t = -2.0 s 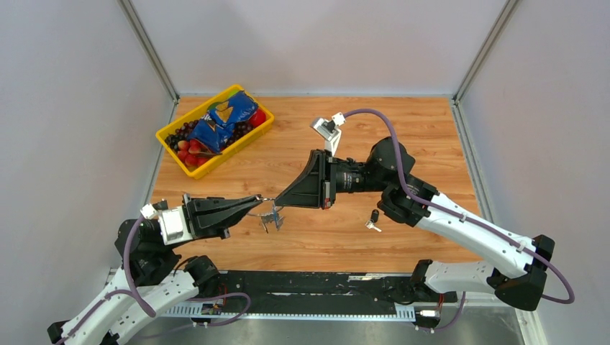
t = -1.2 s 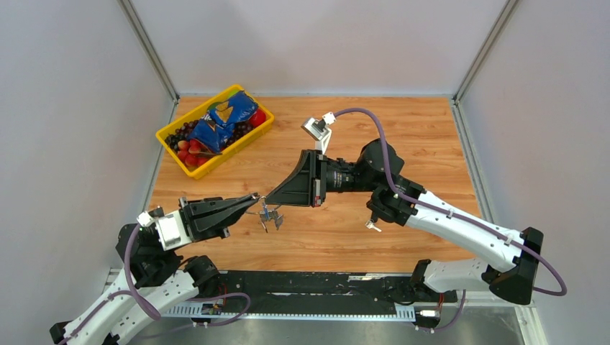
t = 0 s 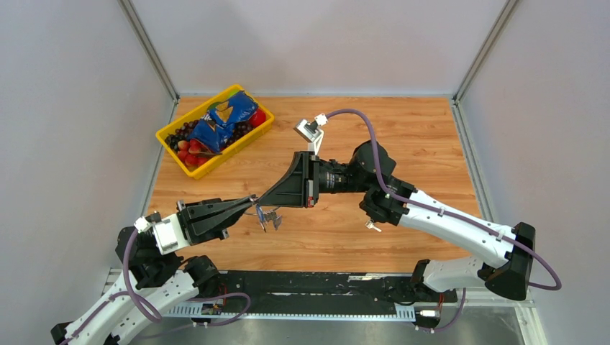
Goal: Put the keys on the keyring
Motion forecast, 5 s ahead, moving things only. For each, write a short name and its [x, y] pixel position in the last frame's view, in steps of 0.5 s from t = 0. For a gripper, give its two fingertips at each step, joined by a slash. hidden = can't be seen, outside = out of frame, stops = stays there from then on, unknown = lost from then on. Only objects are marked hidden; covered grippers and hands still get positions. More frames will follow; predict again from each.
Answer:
robot's left gripper: [256, 198]/[256, 198] [257, 197]/[257, 197] [257, 198]/[257, 198] [257, 202]/[257, 202] [259, 204]/[259, 204] [260, 204]/[260, 204] [258, 196]/[259, 199] [263, 183]/[264, 186] [266, 180]/[268, 183] [266, 179]/[267, 182] [261, 184]/[262, 186]
robot's right gripper: [258, 199]/[258, 199] [257, 200]/[257, 200] [256, 199]/[256, 199] [256, 198]/[256, 198] [256, 198]/[256, 196] [261, 192]/[261, 190] [265, 187]/[267, 176] [261, 186]/[265, 174] [258, 180]/[263, 172] [271, 186]/[279, 168] [290, 207]/[294, 178]

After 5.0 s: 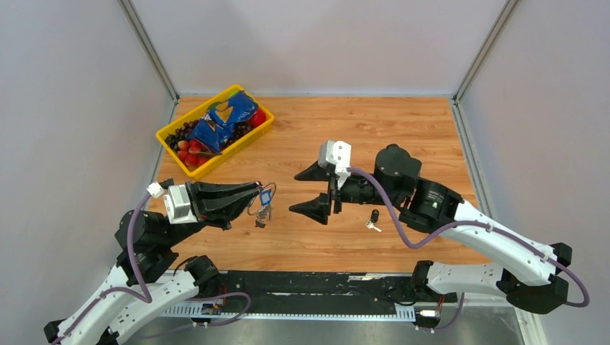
metal keyring with tagged keys: [262, 202] [266, 210] [269, 211] [275, 205] [284, 199] [297, 198] [302, 218] [313, 199] [353, 162] [332, 178] [323, 184]
robot's left gripper: [261, 183]/[262, 186] [264, 192]/[265, 195] [269, 195]/[269, 198] [261, 193]/[264, 208] [253, 185]/[260, 207] [252, 181]/[262, 204] [258, 180]/[268, 203] stops
robot's right gripper: [290, 206]/[295, 177] [285, 213]/[286, 182] [276, 206]/[276, 199] [282, 196]/[282, 195] [296, 190]/[296, 190] [304, 191]/[304, 191] [311, 213]/[311, 213] [308, 207]/[308, 207] [358, 155]/[359, 155] [348, 184]/[348, 184] [337, 182]/[337, 182]

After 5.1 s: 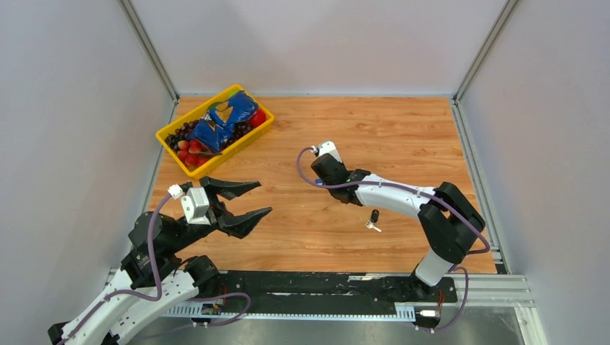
metal keyring with tagged keys: [322, 184] hidden [311, 191] [311, 191] [309, 192] [309, 192] [309, 192] [309, 192] [309, 192] [309, 205] [304, 213]
robot's left gripper: [260, 183]/[271, 206] [260, 183]/[271, 207] [256, 185]/[268, 209] [255, 184]/[267, 209] [267, 180]/[280, 195] [290, 193]/[294, 194] [282, 201]/[296, 200] [288, 200]/[304, 198] [292, 198]/[295, 198] [293, 206]/[293, 206] [289, 208]/[289, 208]
robot's right gripper: [340, 180]/[340, 180] [336, 171]/[336, 171] [306, 197]/[308, 196] [292, 192]/[306, 183] [324, 175]/[341, 169] [340, 180]/[351, 177] [345, 184]/[359, 179] [345, 187]/[359, 182] [346, 190]/[360, 184] [345, 192]/[359, 186] [343, 201]/[360, 192]

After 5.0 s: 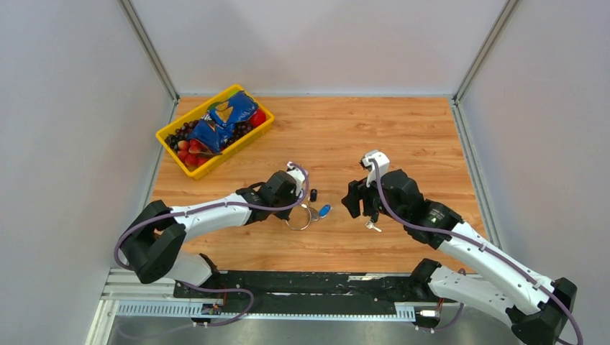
metal keyring with tagged keys: [304, 213] [300, 210] [298, 211] [298, 211] [298, 211] [298, 211] [296, 215] [293, 221] stops
robot's left gripper: [289, 209]/[289, 209] [276, 195]/[285, 200] [270, 182]/[285, 188] [269, 185]/[286, 190] [270, 188]/[287, 194] [270, 190]/[287, 196] [269, 190]/[286, 195] [268, 188]/[285, 193] [267, 188]/[284, 194] [261, 187]/[279, 193] [259, 190]/[277, 196]
robot's right gripper: [343, 200]/[360, 191] [345, 203]/[366, 193] [335, 208]/[349, 195] [328, 202]/[328, 201] [317, 205]/[317, 205] [313, 213]/[313, 213] [308, 220]/[308, 220] [298, 232]/[298, 231] [310, 205]/[314, 200] [311, 218]/[314, 207] [298, 241]/[300, 231]

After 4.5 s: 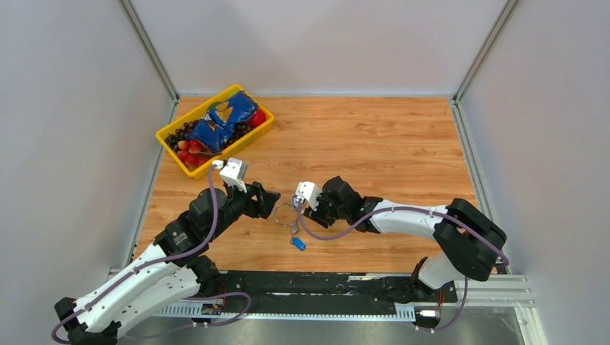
robot's right gripper: [310, 218]/[314, 208] [298, 242]/[300, 231] [298, 231]/[302, 221] [299, 229]/[304, 220] [299, 224]/[304, 215] [294, 223]/[300, 214] [295, 224]/[301, 216] [297, 224]/[303, 216] [304, 227]/[308, 221] [303, 226]/[304, 223] [306, 226]/[306, 226]

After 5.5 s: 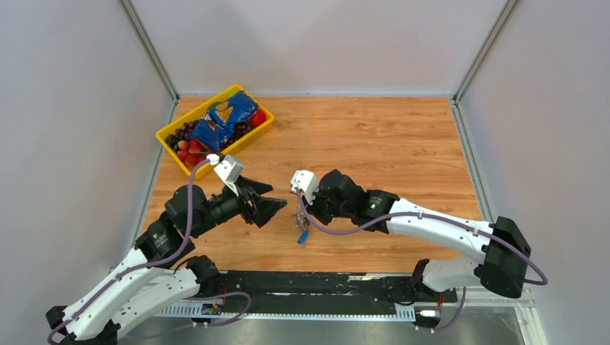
metal keyring with tagged keys: [301, 219] [305, 212] [303, 211] [303, 219] [301, 211] [296, 207] [290, 207] [293, 212] stops
robot's left gripper: [272, 187]/[287, 201] [289, 195]/[298, 214] [298, 195]/[307, 213] [297, 187]/[307, 207] [293, 189]/[303, 208] [294, 188]/[305, 208] [297, 188]/[306, 204] [299, 187]/[306, 199] [306, 197]/[306, 197] stops
robot's right gripper: [307, 210]/[307, 210] [314, 206]/[314, 206] [315, 206]/[315, 206] [310, 206]/[310, 206] [307, 198]/[307, 198] [302, 196]/[302, 196] [302, 199]/[302, 199] [303, 200]/[303, 200] [303, 198]/[305, 197] [307, 192]/[327, 166] [313, 194]/[331, 166]

